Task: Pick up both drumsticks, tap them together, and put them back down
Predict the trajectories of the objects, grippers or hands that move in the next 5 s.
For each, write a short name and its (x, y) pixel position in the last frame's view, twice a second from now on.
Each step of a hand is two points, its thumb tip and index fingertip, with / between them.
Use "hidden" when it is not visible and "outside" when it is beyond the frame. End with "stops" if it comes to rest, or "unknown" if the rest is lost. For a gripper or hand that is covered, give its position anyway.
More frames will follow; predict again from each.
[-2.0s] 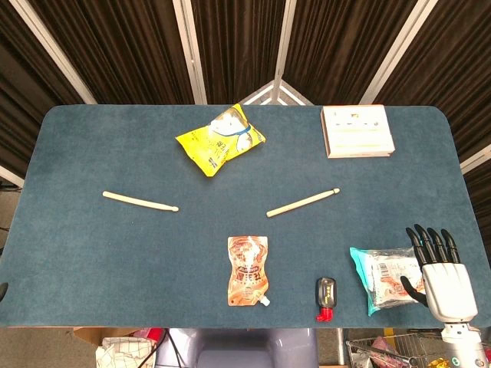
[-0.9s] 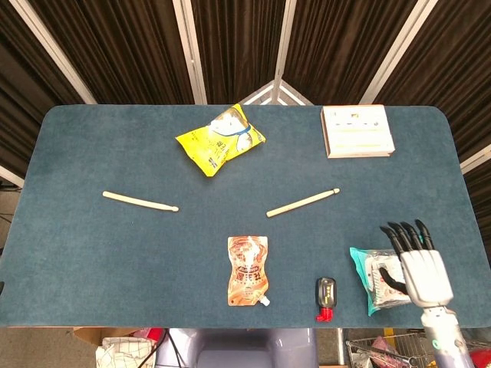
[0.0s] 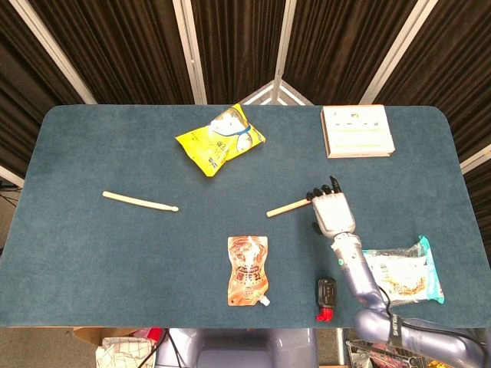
right robot hand: (313, 224)/(308, 197) (308, 212)/(300, 188) (306, 209)/(298, 186) (302, 210)/(295, 190) (300, 210)/(293, 190) (301, 210)/(294, 190) (300, 211)/(293, 191) (300, 212)/(295, 196) (300, 212)/(295, 200) stops

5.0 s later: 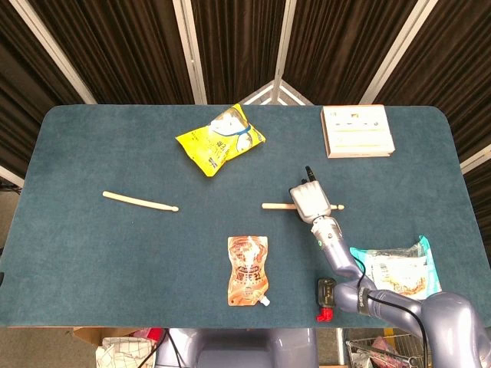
wooden drumstick: (303, 206) (310, 198) (339, 180) (354, 176) (359, 176) (364, 176) (367, 178) (367, 177) (368, 178) stops
left robot hand: (3, 273)/(0, 233) (9, 249)/(0, 209) (25, 215)/(31, 173) (61, 205)/(67, 172) (99, 206)/(105, 183) (126, 208)/(132, 191) (126, 210)/(130, 197) (125, 212)/(128, 202) (124, 215)/(128, 205) (129, 214)/(134, 204) (129, 215)/(134, 205)
right robot hand: (298, 212)/(294, 201) (305, 203)/(303, 192) (332, 184)/(337, 173) (347, 179)/(353, 169) (352, 178)/(359, 169) (358, 179)/(364, 170) (361, 180)/(366, 171) (361, 180)/(367, 170) stops

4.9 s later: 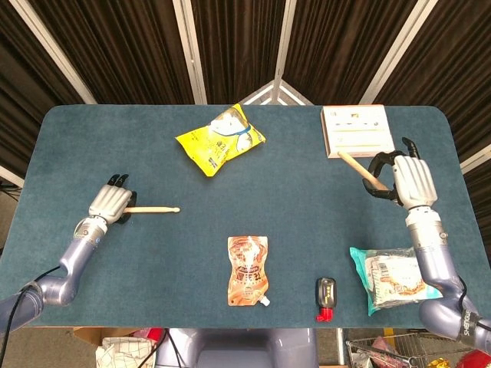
wooden drumstick: (371, 179) (373, 179) (372, 179) (370, 179) (361, 175) (336, 167) (298, 164) (273, 163) (267, 168) (265, 175) (261, 179)
wooden drumstick: (141, 209) (141, 209) (140, 208) (141, 203) (145, 196) (157, 193) (188, 198) (208, 199) (211, 194) (213, 192) (215, 190)
left robot hand: (129, 215)/(134, 205) (129, 214)/(134, 204) (129, 213)/(133, 203) (129, 208)/(133, 198) (134, 203)/(137, 192) (147, 200)/(150, 190) (179, 205)/(181, 194) (198, 205)/(200, 195) (201, 201)/(202, 191) (203, 199)/(204, 189) (205, 197)/(206, 188)
right robot hand: (364, 181)/(370, 172) (366, 181)/(371, 172) (365, 181)/(371, 172) (364, 181)/(370, 172) (355, 178)/(361, 169) (329, 170)/(334, 160) (292, 168)/(295, 157) (268, 167)/(270, 156) (262, 173)/(264, 161) (261, 181)/(261, 169) (258, 185)/(258, 172)

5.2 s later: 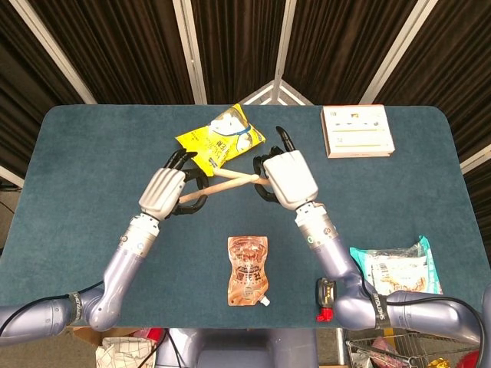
wooden drumstick: (261, 181) (258, 182) (256, 183) (260, 181) (291, 177) (308, 186) (305, 201) (294, 206) stops
wooden drumstick: (215, 189) (217, 190) (218, 192) (215, 195) (175, 201) (144, 202) (135, 199) (137, 200) (133, 203) stops
left robot hand: (205, 196)/(206, 187) (208, 198)/(209, 188) (210, 199)/(211, 189) (206, 202)/(207, 192) (164, 207)/(166, 197) (132, 208)/(135, 197) (122, 205)/(126, 195) (125, 205)/(129, 194) (118, 209)/(124, 189) (112, 228)/(119, 182) (68, 259)/(71, 204)
right robot hand: (257, 186)/(258, 173) (255, 187)/(256, 175) (254, 188)/(254, 176) (259, 187)/(260, 175) (289, 182)/(290, 170) (303, 191)/(303, 179) (299, 206)/(296, 194) (291, 211)/(286, 198) (292, 211)/(286, 191) (305, 208)/(301, 165) (338, 211)/(339, 164)

